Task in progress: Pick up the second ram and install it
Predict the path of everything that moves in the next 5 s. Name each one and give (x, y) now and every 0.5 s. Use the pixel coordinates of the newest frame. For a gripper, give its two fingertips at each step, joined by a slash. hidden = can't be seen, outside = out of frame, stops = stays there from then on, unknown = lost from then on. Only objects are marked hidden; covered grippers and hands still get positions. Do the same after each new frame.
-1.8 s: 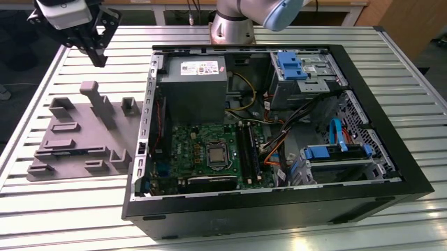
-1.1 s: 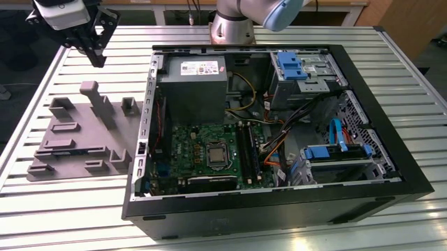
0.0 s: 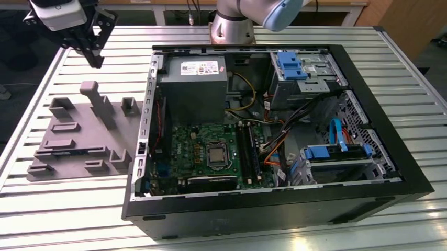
gripper: (100, 76)/(100, 76) (99, 76)/(98, 76) (96, 77)/(96, 77) (90, 77)/(90, 77) (87, 81)/(86, 81) (84, 85)/(84, 85) (83, 87)/(82, 87) (73, 88)/(72, 88) (60, 89)/(59, 89) (51, 93)/(51, 94) (44, 99)/(43, 99)

